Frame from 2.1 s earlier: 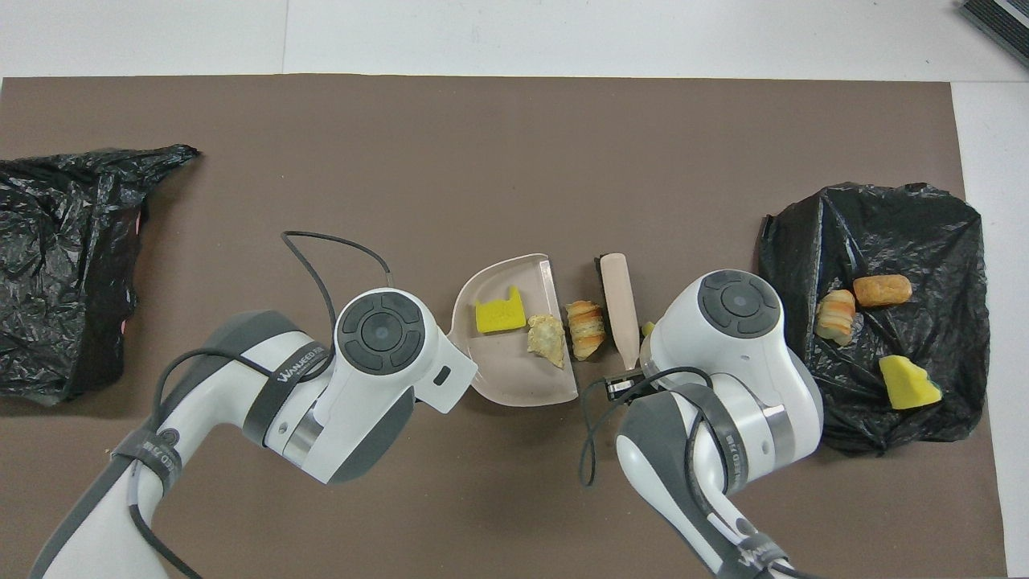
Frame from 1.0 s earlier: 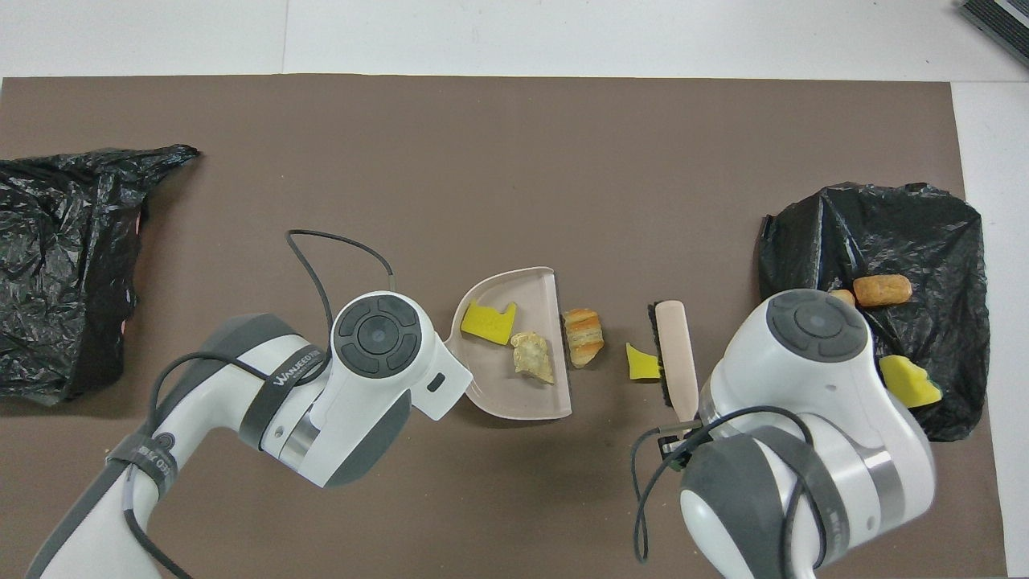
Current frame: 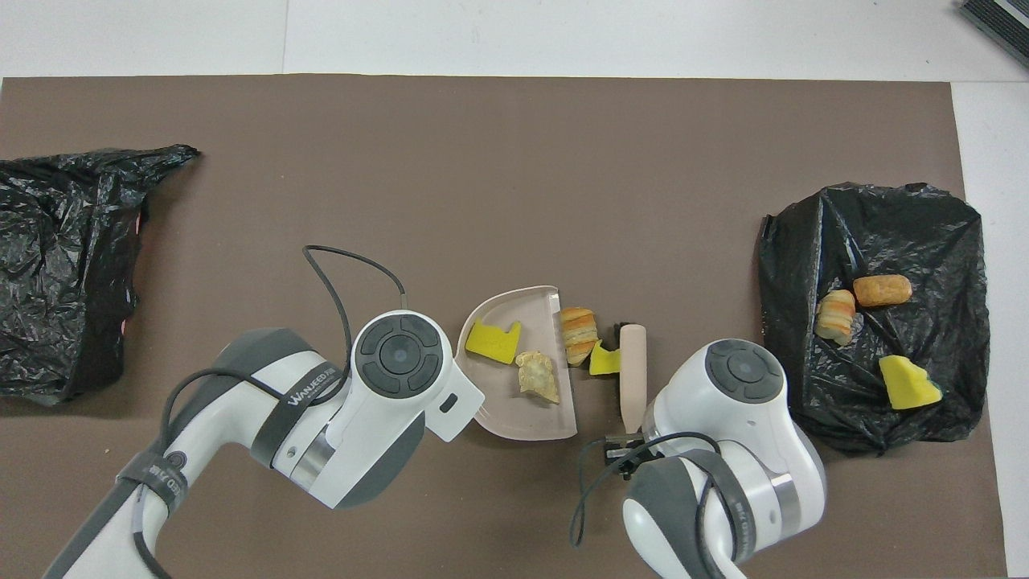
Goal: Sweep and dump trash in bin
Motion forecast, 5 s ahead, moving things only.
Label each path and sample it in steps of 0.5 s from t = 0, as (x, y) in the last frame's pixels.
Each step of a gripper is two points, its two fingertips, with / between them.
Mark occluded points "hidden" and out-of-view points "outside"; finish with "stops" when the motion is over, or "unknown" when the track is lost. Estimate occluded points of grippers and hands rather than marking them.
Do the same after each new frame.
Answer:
beige dustpan: (505, 365) (502, 368) (499, 356) (490, 336) (467, 296) (426, 231) (366, 205) (275, 210) (172, 232) (68, 249) (3, 253)
beige hand brush: (633, 418) (566, 423) (580, 418) (599, 424) (575, 457) (561, 481) (544, 498) (524, 499) (524, 494) stops
notched yellow sponge piece: (494, 341) (487, 352) (483, 345) (468, 328) (446, 292) (404, 232) (346, 205) (260, 204) (165, 222) (95, 238) hidden
yellow-green sponge piece: (605, 360) (542, 352) (544, 345) (542, 326) (519, 284) (473, 217) (415, 193) (331, 206) (235, 233) (127, 254) (42, 258)
striped bread roll: (577, 335) (524, 323) (518, 313) (502, 296) (477, 257) (434, 190) (381, 161) (304, 166) (213, 187) (104, 205) (21, 206)
pale bread chunk: (539, 376) (527, 381) (529, 372) (518, 352) (496, 312) (453, 251) (395, 229) (303, 237) (203, 262) (94, 280) (16, 280)
robot's left gripper: (413, 385)/(411, 364) (413, 389)/(412, 368) (409, 384)/(406, 364) (399, 377)/(394, 357) (375, 341)/(370, 321) (330, 276)/(322, 257) (261, 258)/(257, 237) (156, 244)/(156, 222) (52, 257)/(54, 234) outside outside
robot's right gripper: (643, 471)/(625, 471) (572, 478)/(555, 478) (606, 478)/(587, 482) (645, 484)/(625, 489) (586, 536)/(566, 537) (576, 553)/(557, 554) (556, 563)/(537, 564) (538, 559)/(519, 560) (536, 554)/(519, 555) (550, 547)/(507, 549) (568, 504)/(501, 505)

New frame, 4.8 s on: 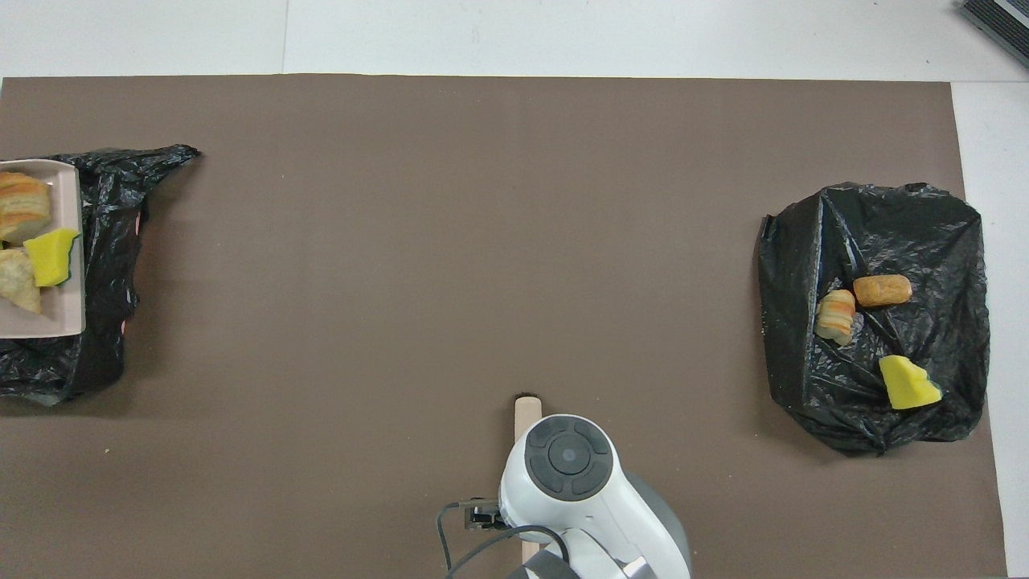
beige dustpan: (3, 249) (3, 261) hidden hidden hidden (97, 243) (214, 245) (320, 239) (430, 245) (500, 251) (523, 253)
yellow-green sponge piece: (51, 256) (24, 262) (17, 265) (11, 267) (11, 267) hidden hidden hidden (11, 267) stops
striped bread roll: (21, 206) hidden hidden (6, 222) (6, 222) hidden hidden hidden (6, 222) stops
pale bread chunk: (16, 280) hidden hidden (2, 309) hidden hidden hidden hidden hidden hidden hidden
robot's left gripper: outside outside outside outside outside outside (106, 314)/(91, 294) (265, 330)/(243, 318) (396, 340)/(373, 331) (496, 310)/(475, 307) (532, 321)/(504, 317)
robot's right gripper: (556, 520)/(491, 522) (619, 481)/(549, 481) (718, 427)/(646, 427) (791, 378)/(714, 375) (882, 321)/(799, 317) (952, 291)/(862, 288) (991, 271)/(899, 271) (993, 273)/(901, 273) (1014, 297)/(919, 298) (1008, 303)/(912, 306) (1017, 307)/(921, 308)

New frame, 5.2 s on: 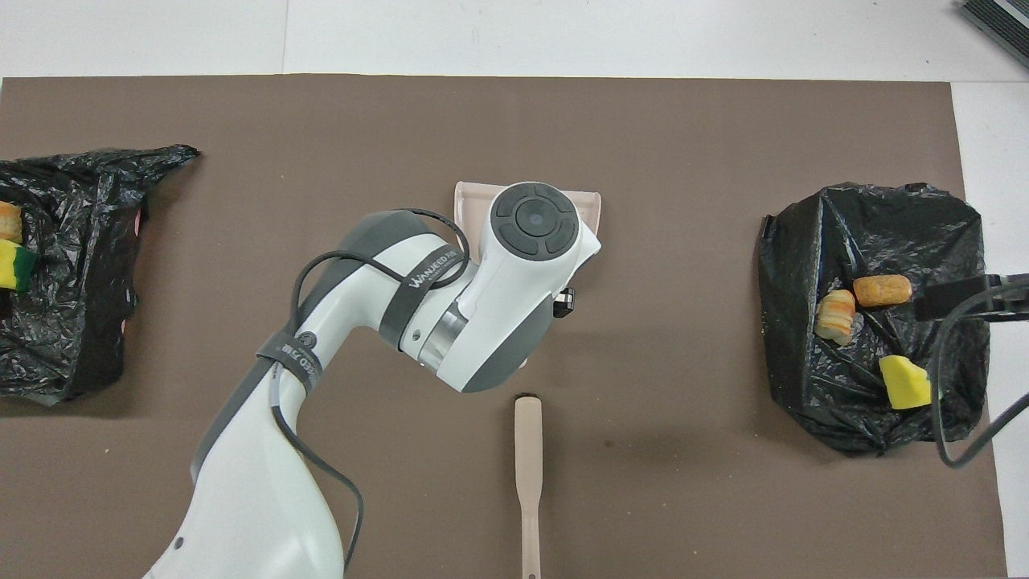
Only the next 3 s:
robot's left gripper: (534, 309)/(487, 305) (435, 232)/(366, 230) (262, 201)/(187, 191) (136, 215)/(58, 205) (122, 245)/(39, 234) (95, 280)/(6, 268) (94, 288)/(6, 276)

